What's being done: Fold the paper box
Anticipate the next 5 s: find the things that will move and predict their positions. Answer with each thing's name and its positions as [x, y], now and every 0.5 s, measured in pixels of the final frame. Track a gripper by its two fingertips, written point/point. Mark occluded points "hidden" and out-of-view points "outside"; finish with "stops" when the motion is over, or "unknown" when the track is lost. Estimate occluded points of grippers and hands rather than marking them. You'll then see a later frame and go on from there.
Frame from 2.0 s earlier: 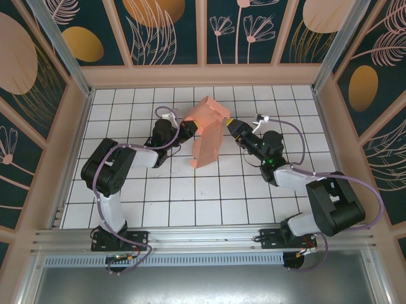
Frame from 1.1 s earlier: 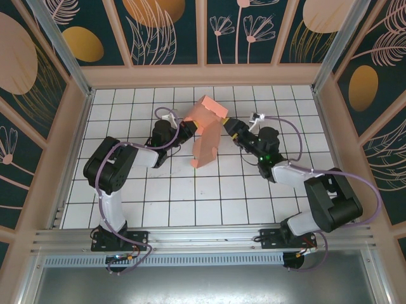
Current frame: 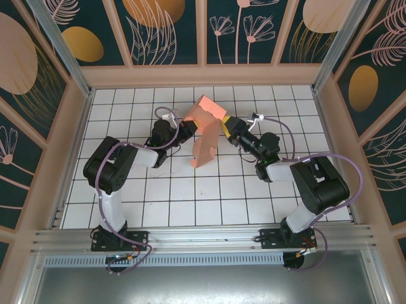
pink paper box: [206, 128] [206, 129] [207, 132] [207, 136] [207, 134] [203, 134] [200, 136] [199, 138] stops
robot's left gripper: [197, 125]/[197, 124] [198, 125]/[198, 125] [195, 127]/[196, 126] [193, 129]/[194, 128] [193, 129]/[194, 129] [186, 129]/[187, 128] [180, 129]/[181, 129] [178, 130]/[179, 130] stops
robot's right gripper: [223, 118]/[222, 123] [224, 120]/[223, 124] [222, 122]/[222, 125] [223, 126]/[223, 127] [224, 124]/[227, 130] [231, 105]/[239, 112] [190, 97]/[203, 100] [190, 105]/[202, 107] [192, 111]/[201, 113] [194, 113]/[196, 114] [194, 113]/[195, 113]

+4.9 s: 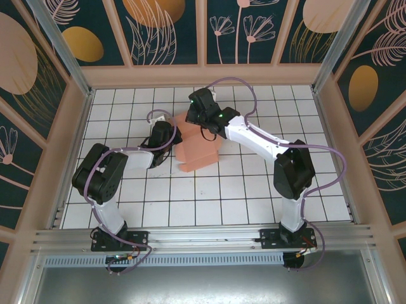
robot's left gripper: [176, 130]/[176, 130] [176, 131]/[177, 130] [181, 128]/[182, 128] [185, 127]/[185, 127] [185, 128]/[186, 128] [187, 126]/[187, 126] [186, 127]/[187, 126] [186, 128]/[186, 128] stops
robot's right gripper: [195, 113]/[195, 113] [194, 115]/[205, 116] [228, 104]/[237, 105] [214, 113]/[219, 111] [210, 119]/[217, 115] [208, 123]/[214, 119] [208, 120]/[212, 117] [209, 118]/[213, 116] stops

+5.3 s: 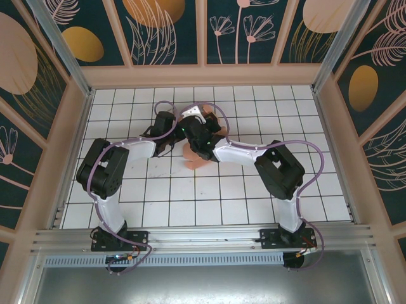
pink paper box: [203, 136] [201, 137] [193, 137] [176, 143] [178, 152] [179, 162] [180, 163] [180, 163] [180, 163] [195, 144] [202, 137]
robot's left gripper: [186, 130]/[187, 130] [187, 129]/[188, 129] [176, 124]/[177, 124] [163, 126]/[164, 126] [157, 157]/[157, 157] [167, 157]/[170, 158] [170, 129]/[181, 136] [129, 113]/[156, 114] [107, 141]/[132, 135] [127, 138]/[150, 133] [136, 134]/[158, 129]
robot's right gripper: [211, 115]/[212, 115] [201, 122]/[216, 114] [219, 108]/[236, 107] [229, 116]/[244, 117] [229, 124]/[243, 124] [232, 125]/[247, 122] [226, 125]/[242, 121] [198, 132]/[213, 124] [179, 149]/[193, 139] [213, 137]/[228, 134] [227, 141]/[243, 141]

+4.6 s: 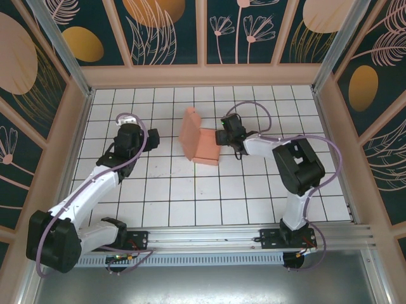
robot's left gripper: [129, 137]/[152, 132] [138, 133]/[160, 129] [141, 137]/[162, 133] [134, 136]/[156, 131] [139, 121]/[162, 121] [148, 125]/[170, 129] [150, 127]/[171, 131] [152, 129]/[173, 133] stops
robot's right gripper: [221, 136]/[236, 134] [231, 134]/[245, 135] [231, 127]/[235, 128] [218, 151]/[222, 152] [218, 129]/[231, 122] [215, 123]/[222, 114] [216, 125]/[221, 117] [211, 122]/[215, 116] [211, 127]/[212, 125] stops

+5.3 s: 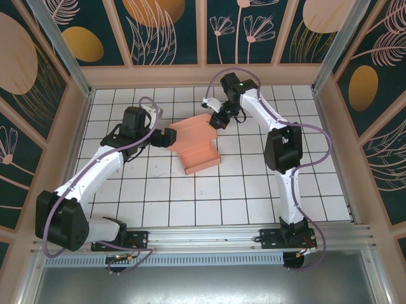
pink paper box: [195, 143] [195, 144] [196, 146] [196, 139] [196, 132] [193, 126] [193, 125] [196, 129] [197, 135] [195, 141] [196, 142]
robot's left gripper: [154, 129]/[173, 133] [162, 126]/[175, 132] [166, 139]/[171, 142] [170, 142]/[172, 143] [172, 137]/[172, 137] [174, 121]/[174, 121] [175, 115]/[175, 115] [181, 121]/[181, 121] [182, 126]/[182, 126] [180, 132]/[180, 132] [180, 132]/[180, 132]
robot's right gripper: [211, 127]/[211, 127] [213, 129]/[213, 129] [213, 129]/[213, 129] [213, 129]/[213, 129] [213, 125]/[213, 125] [212, 115]/[212, 115] [211, 114]/[211, 114] [216, 121]/[216, 121] [216, 127]/[216, 127] [215, 135]/[215, 135] [215, 133]/[215, 133]

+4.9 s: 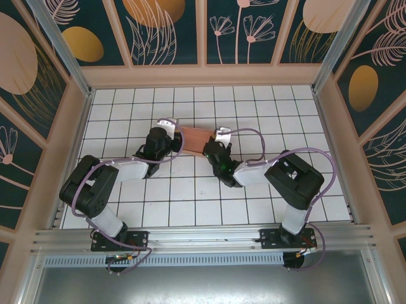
robot's left gripper: [180, 132]/[180, 132] [181, 133]/[181, 133] [181, 134]/[181, 134] [180, 134]/[180, 134] [180, 134]/[180, 134] [180, 135]/[180, 135] [174, 142]/[179, 143] [169, 149]/[182, 153] [169, 133]/[182, 135] [176, 141]/[187, 140] [180, 145]/[190, 143]
robot's right gripper: [215, 136]/[215, 136] [217, 134]/[217, 134] [217, 136]/[218, 137] [213, 141]/[225, 143] [221, 144]/[238, 143] [218, 117]/[234, 117] [205, 130]/[219, 129] [203, 136]/[217, 134] [205, 141]/[219, 138] [210, 137]/[224, 136] [212, 141]/[225, 144]

